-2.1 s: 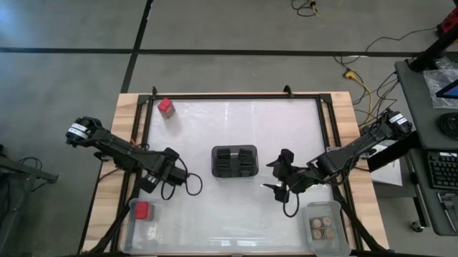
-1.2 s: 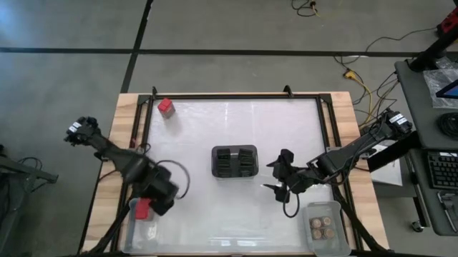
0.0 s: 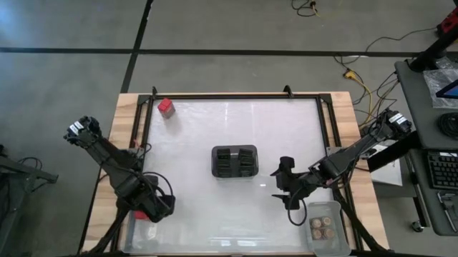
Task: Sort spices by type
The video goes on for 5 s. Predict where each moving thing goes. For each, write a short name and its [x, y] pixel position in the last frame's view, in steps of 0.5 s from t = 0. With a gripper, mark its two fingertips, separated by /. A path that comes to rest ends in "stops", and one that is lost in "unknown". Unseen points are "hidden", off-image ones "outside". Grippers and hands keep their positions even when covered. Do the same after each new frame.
robot's left gripper: [145, 209]/[156, 210] [141, 212]/[153, 213] [145, 213]/[156, 214] [146, 213]/[158, 214] [140, 208]/[154, 209] [160, 179]/[172, 181] [162, 135]/[174, 141] [155, 104]/[169, 108] [157, 99]/[169, 106] [159, 104]/[169, 110] [162, 103]/[168, 107]
robot's right gripper: [272, 194]/[271, 176] [274, 196]/[272, 178] [274, 196]/[272, 178] [274, 196]/[273, 178] [274, 196]/[273, 178] [273, 195]/[272, 178] [277, 192]/[280, 175] [275, 178]/[281, 162] [272, 169]/[280, 155] [271, 166]/[280, 152] [271, 165]/[279, 151]

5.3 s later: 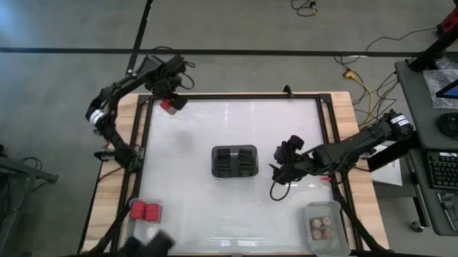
red-capped spice jar: [169, 106] [169, 149] [169, 193] [164, 218] [154, 223] hidden hidden hidden hidden hidden hidden
robot's left gripper: [166, 101]/[172, 106] [177, 140]/[181, 149] [162, 193]/[164, 204] [158, 208]/[157, 220] [148, 214]/[146, 227] [138, 229]/[137, 242] [136, 230]/[136, 243] [138, 228]/[137, 240] [143, 229]/[141, 241] [143, 227]/[141, 241] [140, 226]/[139, 242]
robot's right gripper: [270, 163]/[277, 148] [259, 161]/[265, 143] [256, 170]/[259, 151] [258, 173]/[263, 154] [261, 175]/[267, 157] [261, 183]/[267, 165] [259, 186]/[265, 168] [258, 186]/[264, 169] [257, 187]/[263, 169] [257, 190]/[262, 171] [257, 192]/[261, 173]

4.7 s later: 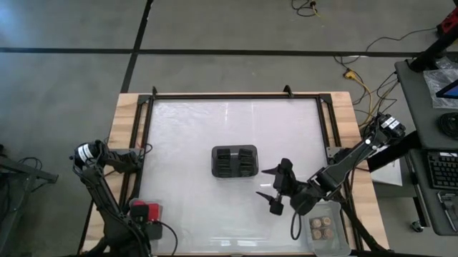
robot's left gripper: [143, 227]/[141, 242] [144, 221]/[143, 237] [186, 199]/[185, 214] [207, 168]/[206, 182] [195, 139]/[195, 151] [182, 137]/[182, 149] [176, 134]/[177, 145] [178, 136]/[179, 147] [180, 139]/[181, 148] [180, 140]/[181, 148] [181, 149]/[181, 151]
robot's right gripper: [257, 191]/[262, 172] [257, 194]/[261, 175] [255, 193]/[257, 175] [244, 173]/[247, 154] [262, 159]/[266, 142] [273, 156]/[276, 142] [281, 150]/[283, 140] [283, 151]/[284, 140] [287, 158]/[286, 147] [292, 155]/[290, 145] [292, 158]/[289, 146]

